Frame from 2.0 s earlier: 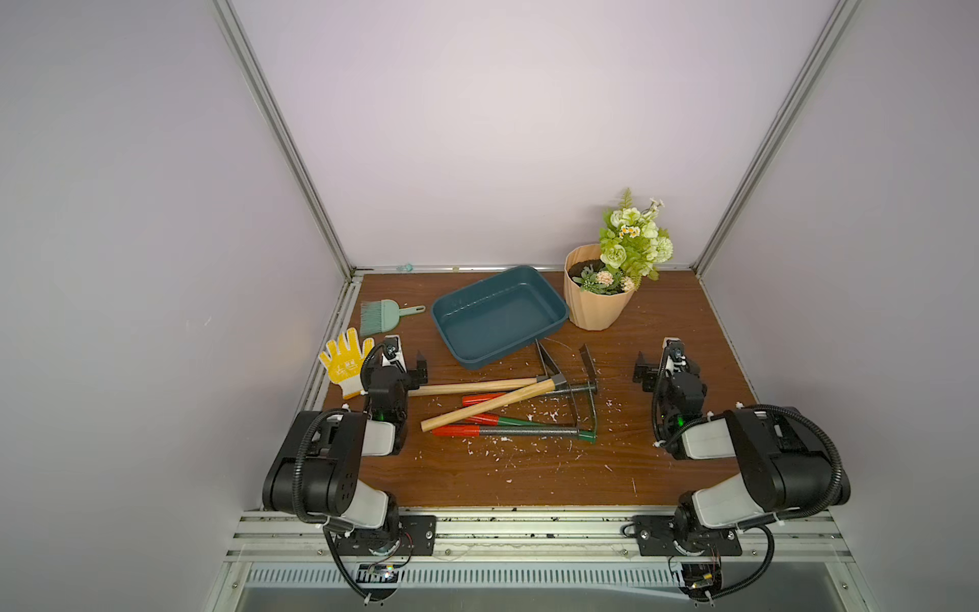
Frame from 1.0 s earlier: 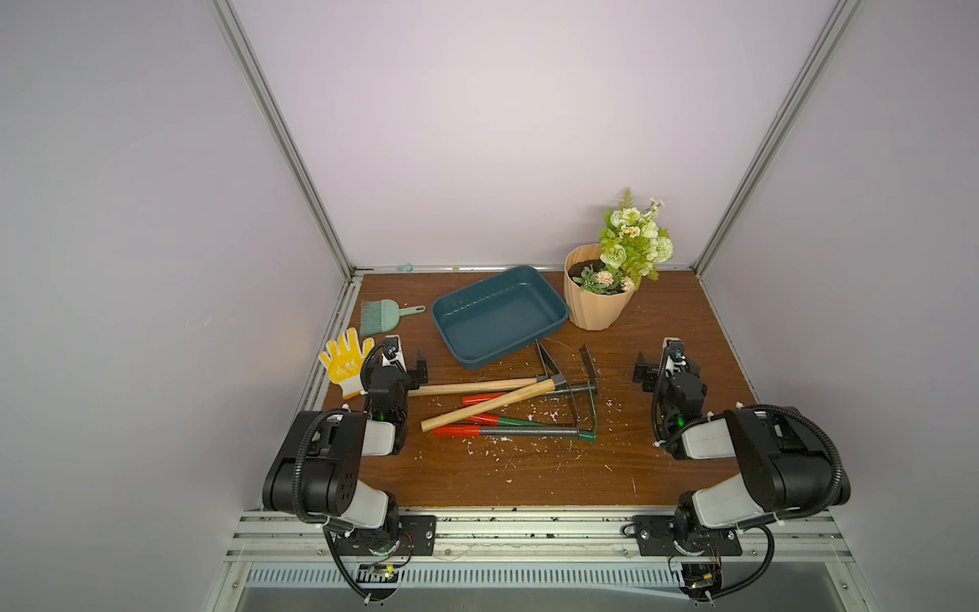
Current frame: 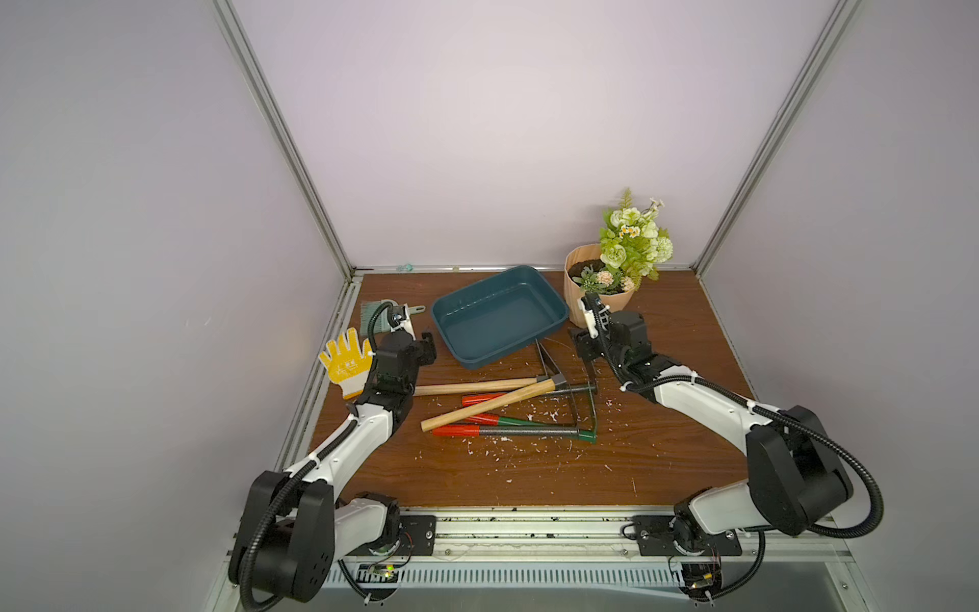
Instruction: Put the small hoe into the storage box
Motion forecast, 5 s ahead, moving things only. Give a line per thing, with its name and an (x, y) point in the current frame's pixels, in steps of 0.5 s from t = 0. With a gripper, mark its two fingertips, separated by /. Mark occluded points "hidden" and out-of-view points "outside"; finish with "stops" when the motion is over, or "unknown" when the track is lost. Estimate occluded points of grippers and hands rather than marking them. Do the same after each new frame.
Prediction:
wooden-handled pointed hoe: (502, 398) (502, 398) (502, 398) (503, 395) (512, 392) (528, 375) (533, 369) (533, 360) (534, 356) (503, 352) (499, 341)
left gripper: (385, 334)/(428, 334) (384, 344)/(425, 346) (384, 344)/(425, 346) (384, 344)/(425, 346) (394, 343)/(434, 347) (450, 341)/(485, 357) (490, 353)/(518, 374) (500, 359)/(526, 380) (505, 361)/(526, 378) (493, 356)/(502, 364) (485, 350)/(494, 356)
right gripper: (574, 335)/(610, 323) (540, 352)/(569, 337) (540, 356)/(563, 346) (541, 358)/(553, 352) (553, 348)/(562, 344) (568, 330)/(577, 324) (569, 320)/(578, 314) (569, 312)/(579, 305) (569, 311)/(580, 303) (568, 312)/(587, 295) (538, 257)/(564, 246)

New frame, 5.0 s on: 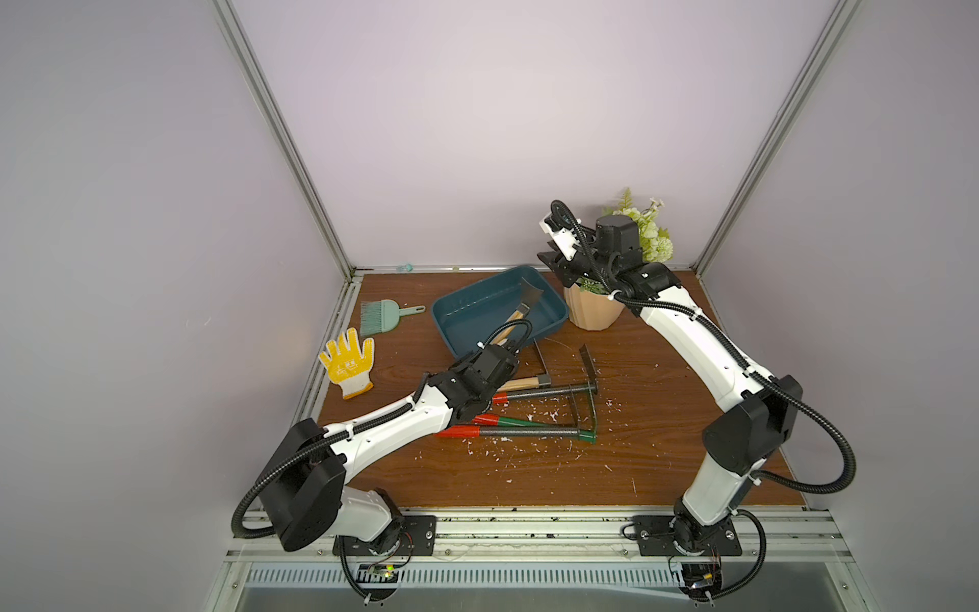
wooden-handled pointed hoe: (499, 341) (497, 337) (496, 335) (493, 335) (488, 338) (482, 326) (485, 295) (480, 304) stops
left gripper: (485, 350)/(494, 356) (477, 350)/(486, 356) (474, 350)/(483, 356) (471, 349)/(482, 356) (460, 341)/(480, 356) (443, 333)/(482, 351) (436, 330)/(479, 347) (436, 330)/(479, 347) (436, 330)/(479, 347) (436, 330)/(479, 347) (437, 343)/(477, 357)
right gripper: (538, 257)/(564, 246) (528, 285)/(548, 278) (528, 291)/(543, 286) (528, 291)/(537, 287) (529, 295)/(538, 291) (531, 300)/(541, 295) (535, 288)/(545, 285) (532, 300)/(541, 297) (531, 295)/(540, 292) (534, 306)/(551, 298) (536, 333)/(560, 322)

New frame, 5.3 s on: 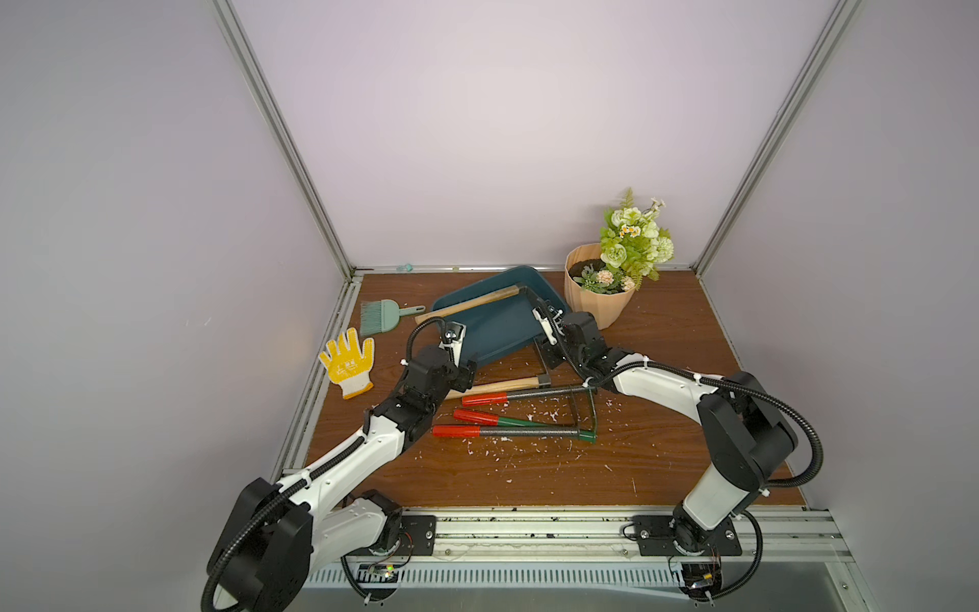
wooden-handled flat hoe: (483, 387) (483, 387) (485, 388) (491, 390) (500, 389) (511, 388) (519, 386) (521, 383) (521, 378) (515, 371) (502, 358)
left gripper: (438, 352)/(476, 364) (449, 357)/(485, 369) (453, 360)/(488, 373) (454, 359)/(489, 373) (459, 359)/(494, 372) (471, 355)/(505, 372) (490, 357)/(521, 378) (501, 364)/(530, 385) (509, 366)/(532, 383) (508, 366)/(521, 376) (495, 359)/(504, 366)
right gripper: (537, 350)/(566, 338) (533, 355)/(557, 346) (531, 358)/(548, 351) (534, 360)/(543, 355) (542, 354)/(551, 349) (551, 348)/(560, 343) (558, 342)/(567, 336) (560, 335)/(570, 329) (562, 330)/(571, 324) (560, 329)/(575, 318) (550, 301)/(572, 289)

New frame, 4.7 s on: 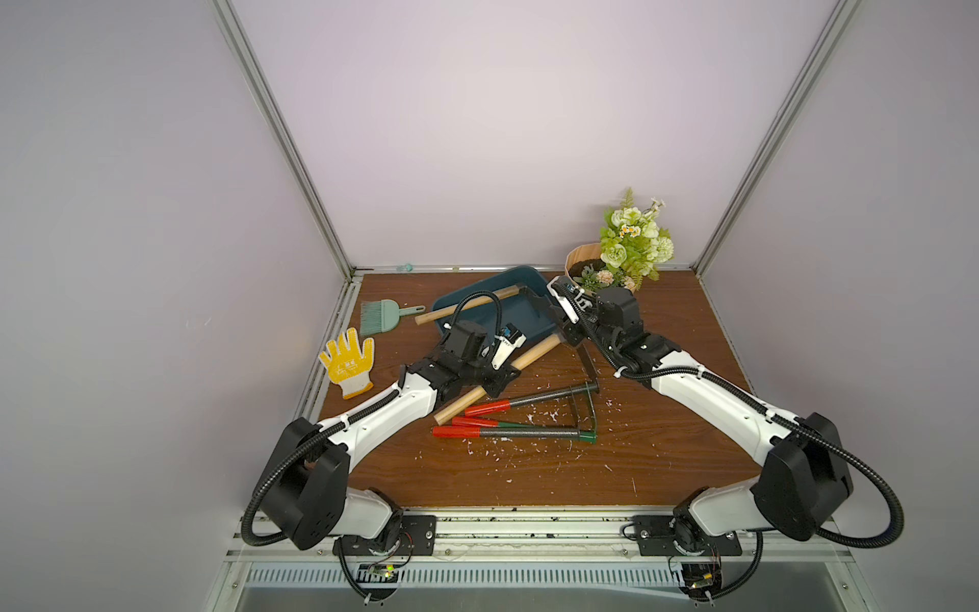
wooden-handled flat hoe: (511, 369) (497, 352) (490, 345) (491, 344) (494, 347) (487, 349) (481, 339) (476, 328) (479, 322) (479, 312) (479, 310)
left gripper: (506, 366)/(516, 375) (489, 355)/(499, 361) (478, 354)/(487, 360) (477, 355)/(486, 361) (480, 356)/(489, 363) (466, 346)/(494, 367) (457, 349)/(493, 368) (449, 352)/(492, 369) stops
right gripper: (558, 329)/(577, 315) (546, 288)/(569, 275) (520, 293)/(542, 284) (517, 298)/(533, 290) (517, 303)/(527, 298) (520, 307)/(529, 303) (526, 311)/(536, 306) (532, 314)/(541, 309) (529, 317)/(539, 312) (528, 310)/(537, 305) (528, 306)/(537, 302)

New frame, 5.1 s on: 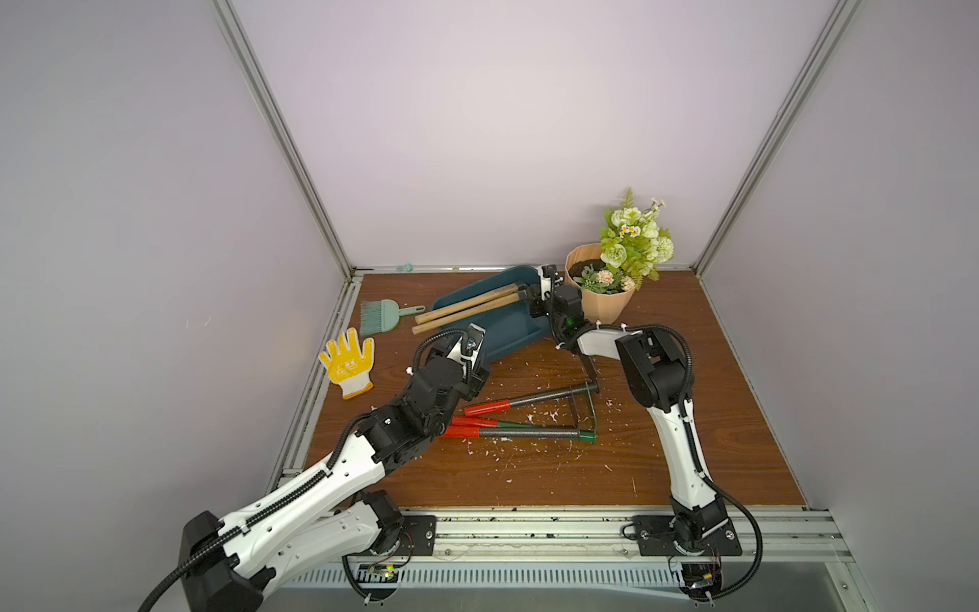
grey metal hoe with red grip: (537, 395) (537, 395) (537, 395) (537, 395) (537, 395) (537, 394) (538, 384) (536, 362) (533, 370) (529, 364) (526, 363)
left gripper: (444, 353)/(488, 370) (444, 353)/(488, 370) (454, 353)/(494, 369) (466, 352)/(501, 367) (463, 350)/(500, 363) (460, 349)/(499, 361) (462, 349)/(500, 361) (473, 349)/(507, 364) (494, 354)/(524, 374) (509, 362)/(532, 381) (511, 365)/(527, 376)
right gripper: (528, 306)/(537, 301) (526, 304)/(540, 298) (549, 321)/(575, 312) (576, 341)/(611, 331) (578, 352)/(606, 344) (579, 355)/(595, 351) (580, 348)/(590, 344) (575, 319)/(584, 314) (569, 320)/(578, 314) stops

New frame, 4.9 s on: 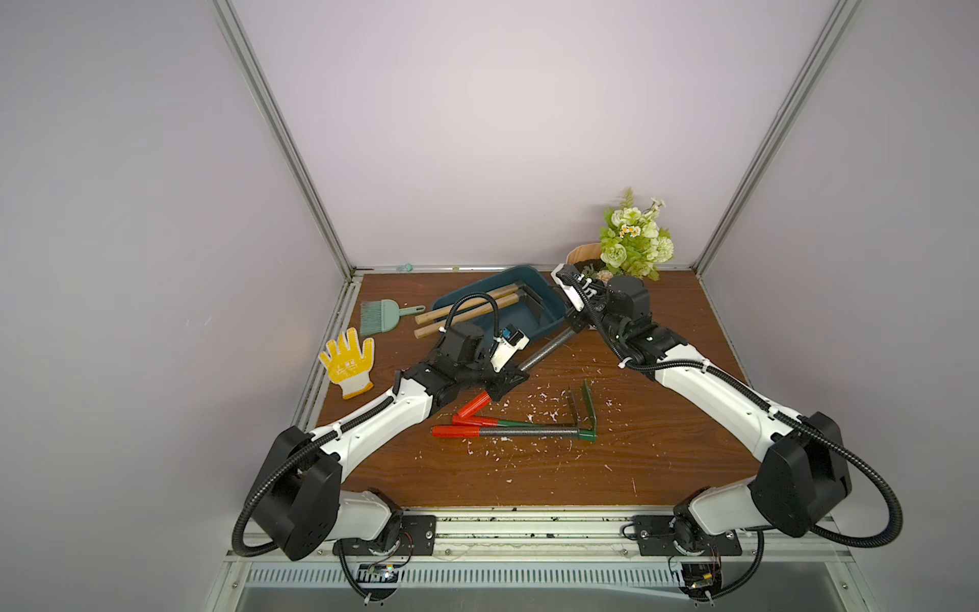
grey metal hoe with red grip: (528, 364) (517, 357) (506, 350) (503, 349) (503, 349) (503, 348) (504, 350) (505, 360) (508, 362) (514, 360) (519, 364)
left gripper: (512, 364)/(529, 376) (502, 362)/(516, 370) (492, 357)/(502, 364) (489, 356)/(499, 363) (489, 356)/(499, 363) (489, 356)/(499, 363) (486, 355)/(501, 365) (479, 354)/(503, 368) (485, 356)/(512, 371) (504, 361)/(525, 373) (511, 363)/(528, 372)
right gripper: (568, 318)/(578, 312) (551, 298)/(567, 290) (534, 277)/(556, 268) (526, 286)/(549, 278) (530, 288)/(550, 282) (532, 294)/(547, 288) (532, 300)/(542, 294) (535, 307)/(545, 301) (544, 308)/(553, 301) (556, 306)/(566, 298) (558, 311)/(568, 303)

